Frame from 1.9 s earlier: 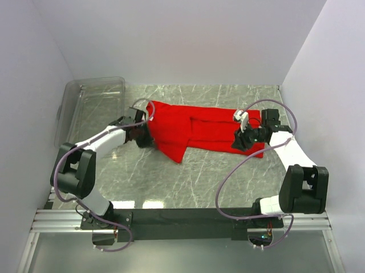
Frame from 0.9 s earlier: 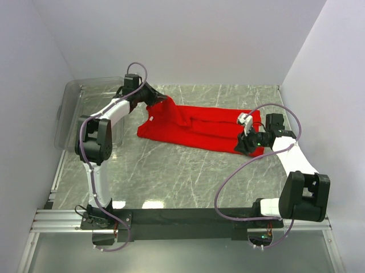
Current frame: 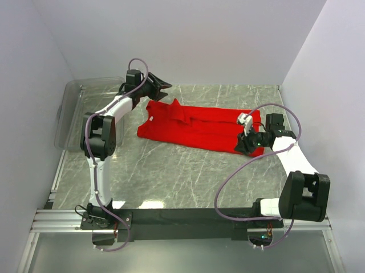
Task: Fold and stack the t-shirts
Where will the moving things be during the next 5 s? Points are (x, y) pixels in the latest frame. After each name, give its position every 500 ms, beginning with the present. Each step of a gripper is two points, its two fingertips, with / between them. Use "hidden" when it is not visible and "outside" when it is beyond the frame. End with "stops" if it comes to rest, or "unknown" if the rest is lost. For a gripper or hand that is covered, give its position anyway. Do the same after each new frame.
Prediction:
robot's left gripper: (167, 94)/(171, 86) (144, 94)/(154, 88) (118, 131)/(132, 122) (117, 146)/(130, 135) (118, 146)/(131, 135) (121, 146)/(134, 135) (129, 139)/(141, 130) (145, 130)/(155, 127) (143, 126)/(153, 125) (148, 126)/(150, 126) (149, 129)/(149, 129)
robot's right gripper: (234, 149)/(237, 145) (221, 140)/(224, 134) (179, 120)/(182, 112) (176, 121)/(179, 114) (177, 115)/(177, 115) (194, 105)/(194, 105) (196, 103)/(205, 98) (224, 125)/(231, 119) (240, 139)/(248, 134) (251, 141)/(258, 139) (257, 143)/(264, 143)

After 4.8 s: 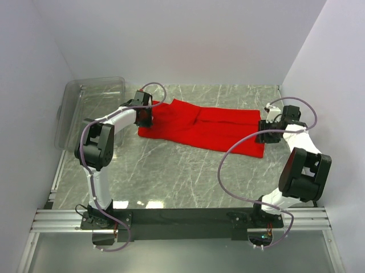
robot's left gripper: (150, 127)/(150, 127) (148, 128)/(148, 128) (147, 129)/(147, 129) (147, 129)/(147, 129) (147, 130)/(147, 130) (143, 131)/(143, 131) (141, 134)/(141, 134) (139, 142)/(139, 142) (138, 144)/(138, 144) (132, 140)/(141, 139) (131, 118)/(144, 116)
robot's right gripper: (255, 141)/(263, 141) (259, 147)/(266, 147) (258, 153)/(263, 154) (260, 152)/(265, 153) (261, 152)/(261, 152) (263, 150)/(263, 150) (266, 149)/(266, 149) (265, 149)/(265, 149) (265, 150)/(265, 150) (264, 146)/(271, 147) (254, 133)/(260, 132)

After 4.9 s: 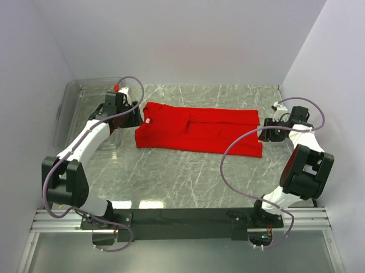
robot's left gripper: (132, 123)/(143, 122) (125, 116)/(141, 109) (126, 137)/(141, 129) (123, 146)/(136, 136) (124, 153)/(135, 142) (128, 156)/(138, 144) (128, 155)/(138, 143) (129, 155)/(138, 143) (128, 155)/(138, 143) (131, 154)/(139, 143) (140, 147)/(146, 139)
robot's right gripper: (259, 138)/(265, 138) (238, 114)/(244, 111) (217, 151)/(217, 142) (177, 103)/(183, 96) (176, 107)/(185, 101) (177, 107)/(186, 100) (179, 114)/(188, 106) (184, 115)/(190, 106) (186, 118)/(191, 108) (186, 117)/(191, 106) (181, 101)/(190, 90)

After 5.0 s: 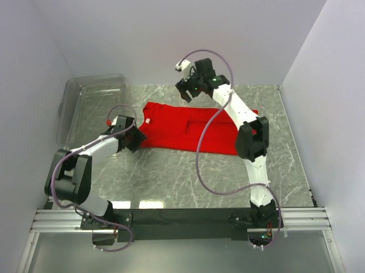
red t-shirt: (198, 130) (198, 130) (198, 130) (198, 130) (198, 133) (198, 139) (199, 146) (200, 149) stops
robot's left gripper: (140, 146)/(147, 139) (143, 147)/(152, 139) (133, 139)/(145, 129) (129, 149)/(141, 139) (128, 151)/(140, 141) (128, 151)/(140, 141) (131, 154)/(143, 144) stops
robot's right gripper: (182, 98)/(191, 88) (215, 115)/(221, 107) (236, 160)/(238, 148) (243, 160)/(247, 150) (246, 155)/(246, 153) (242, 168)/(242, 168) (224, 193)/(224, 192) (207, 150)/(209, 139) (189, 119)/(197, 116) (188, 121)/(197, 120) (193, 122)/(193, 122)

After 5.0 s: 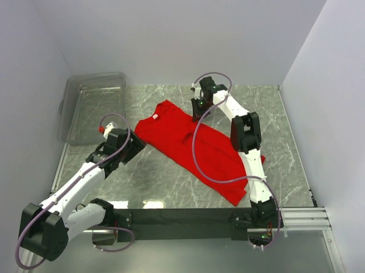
red t-shirt: (200, 150) (203, 146) (213, 141) (223, 142) (225, 143) (225, 143) (225, 143) (225, 143) (222, 144) stops
robot's left gripper: (133, 153)/(145, 143) (133, 153)/(145, 143) (134, 153)/(145, 143) (139, 152)/(150, 142) (158, 137)/(169, 130) (185, 143)/(194, 138) (196, 159)/(205, 156) (202, 161)/(205, 160) (200, 161)/(200, 161) (187, 160)/(195, 157) (173, 171)/(184, 170)
robot's right gripper: (193, 122)/(193, 122) (194, 120)/(194, 120) (218, 113)/(218, 113) (235, 116)/(235, 116) (237, 107)/(247, 110) (241, 124)/(251, 120) (243, 132)/(254, 129) (245, 134)/(256, 130) (245, 136)/(256, 132) (245, 149)/(254, 141) (257, 178)/(260, 166)

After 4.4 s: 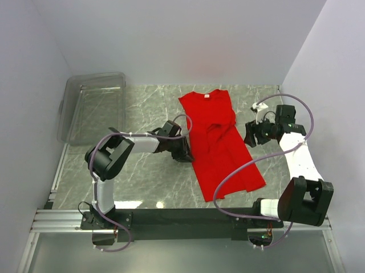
robot's left gripper: (191, 161)/(193, 160) (174, 165)/(185, 164) (184, 179)/(194, 178) (195, 190)/(204, 189) (199, 194)/(209, 193) (201, 194)/(212, 193) (197, 196)/(209, 195) (189, 199)/(202, 200) (201, 203)/(210, 203) (205, 204)/(206, 204) (202, 201)/(202, 201)
robot's right gripper: (245, 141)/(255, 136) (254, 174)/(257, 162) (254, 181)/(262, 174) (254, 181)/(263, 177) (256, 180)/(263, 177) (256, 183)/(256, 183) (256, 188)/(260, 186) (261, 179)/(269, 170) (257, 178)/(264, 166) (255, 181)/(259, 168) (256, 186)/(257, 172)

